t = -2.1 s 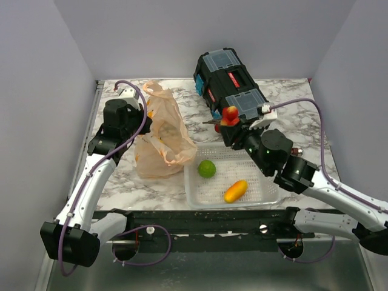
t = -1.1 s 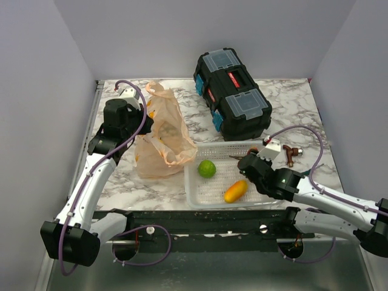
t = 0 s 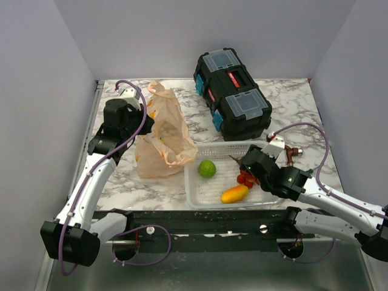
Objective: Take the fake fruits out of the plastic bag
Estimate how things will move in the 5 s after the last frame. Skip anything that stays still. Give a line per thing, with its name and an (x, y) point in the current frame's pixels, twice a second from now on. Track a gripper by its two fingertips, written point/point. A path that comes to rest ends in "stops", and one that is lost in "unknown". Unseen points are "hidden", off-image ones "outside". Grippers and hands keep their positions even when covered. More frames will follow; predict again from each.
white plastic basket: (232, 175) (232, 175) (232, 175) (232, 175) (235, 179) (236, 181) stops
green lime: (207, 169) (207, 169) (207, 169) (207, 169) (208, 172) (209, 173) stops
orange mango: (235, 194) (235, 196) (235, 196) (235, 196) (238, 198) (239, 199) stops
robot's right gripper: (243, 157)/(256, 161) (213, 141)/(226, 142) (166, 132)/(174, 130) (163, 140)/(172, 137) (166, 157)/(180, 150) (161, 164)/(176, 154) (158, 171)/(171, 160) (161, 176)/(172, 166) (162, 165)/(172, 158) (158, 140)/(170, 135) (170, 129)/(182, 125)

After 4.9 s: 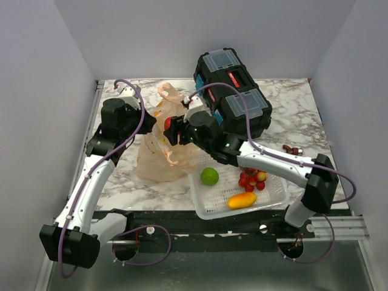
translucent orange plastic bag: (166, 138) (167, 138) (167, 138) (167, 138) (167, 138) (167, 138) (166, 138) (164, 140) (162, 152) (163, 157) (161, 160)
round red fruit: (173, 126) (211, 126) (230, 151) hidden hidden hidden hidden (228, 171) hidden hidden (230, 170)
yellow pear: hidden hidden hidden hidden hidden hidden hidden (160, 147) (158, 150) (156, 153) (156, 154)
robot's left gripper: (155, 119)/(155, 119) (155, 119)/(155, 119) (156, 119)/(156, 119) (155, 119)/(155, 119) (156, 119)/(156, 119) (156, 119)/(156, 119) (156, 119)/(156, 119) (153, 123)/(153, 123) (152, 142)/(152, 142) (148, 154)/(148, 154) (147, 154)/(147, 154)
robot's right gripper: (166, 132)/(178, 127) (201, 130)/(215, 127) (224, 156)/(238, 155) (224, 170)/(238, 168) (222, 175)/(236, 172) (219, 172)/(237, 169) (208, 155)/(226, 152) (170, 149)/(179, 145) (163, 182)/(167, 179) (159, 158)/(168, 154) (151, 183)/(155, 179)

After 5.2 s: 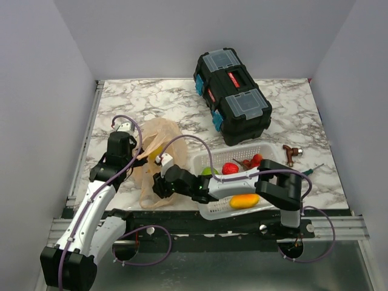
translucent orange plastic bag: (159, 162) (160, 159) (160, 159) (160, 156) (160, 153) (160, 154) (159, 156) (158, 156) (158, 156) (164, 154) (173, 150)
yellow pear: (156, 154) (156, 154) hidden hidden hidden hidden hidden hidden (157, 146) (158, 142) (160, 139)
robot's left gripper: (146, 154)/(146, 154) (146, 154)/(146, 154) (149, 154)/(149, 154) (150, 152)/(150, 152) (146, 152)/(146, 152) (151, 152)/(151, 152) (152, 153)/(152, 153) (158, 153)/(158, 153) (147, 146)/(147, 146) (146, 144)/(146, 144) (150, 145)/(150, 145)
robot's right gripper: (152, 188)/(156, 184) (153, 165)/(162, 160) (152, 156)/(162, 152) (149, 151)/(164, 146) (145, 150)/(162, 143) (140, 150)/(150, 146) (147, 152)/(157, 147) (152, 155)/(162, 150) (152, 154)/(161, 149) (157, 149)/(166, 144) (159, 150)/(166, 145)

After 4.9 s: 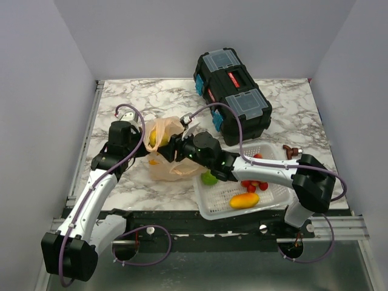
robot's right gripper: (158, 149)/(166, 144) (160, 152)/(161, 151) (158, 146)/(168, 142) (155, 153)/(162, 149) (149, 178)/(158, 171) (151, 154)/(166, 148) (156, 146)/(171, 140) (165, 145)/(181, 135) (172, 143)/(188, 131) (180, 141)/(190, 134) (175, 142)/(186, 134)

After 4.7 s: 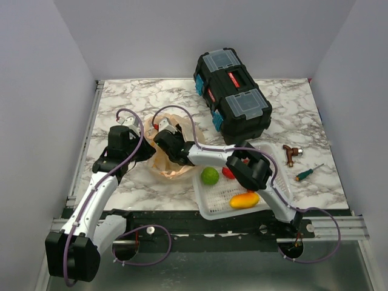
translucent orange plastic bag: (173, 147) (170, 149) (166, 151) (166, 157) (169, 162) (170, 162) (169, 159) (168, 155) (164, 143) (159, 129) (155, 126)
yellow pear: hidden hidden hidden hidden hidden hidden (161, 143) (169, 136) (198, 141) (221, 151) (229, 165)
robot's left gripper: (155, 149)/(155, 149) (156, 148)/(156, 148) (156, 147)/(156, 147) (156, 151)/(156, 151) (158, 165)/(158, 165) (157, 165)/(157, 165) (157, 160)/(157, 160) (155, 154)/(155, 154) (148, 135)/(148, 135) (139, 118)/(139, 118) (132, 116)/(135, 114)
robot's right gripper: (179, 141)/(188, 134) (171, 139)/(183, 132) (157, 150)/(169, 142) (157, 151)/(169, 145) (160, 159)/(175, 149) (165, 161)/(174, 153) (159, 150)/(170, 141) (162, 146)/(174, 139) (193, 140)/(206, 134) (218, 157)/(231, 154) (224, 168)/(237, 166)

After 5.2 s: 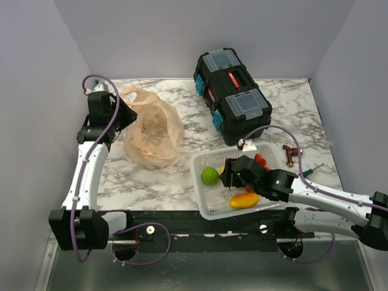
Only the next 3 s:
yellow pear: (229, 172) (224, 187) (221, 192) stops
robot's left gripper: (128, 118)/(136, 113) (124, 113)/(133, 108) (143, 108)/(151, 107) (161, 109)/(169, 113) (170, 114)/(179, 121) (131, 104)/(151, 118) (91, 112)/(120, 125)
robot's right gripper: (222, 175)/(236, 174) (217, 190)/(230, 187) (212, 194)/(226, 190) (209, 191)/(228, 186) (214, 166)/(235, 161) (259, 129)/(282, 127) (306, 115)/(327, 117)

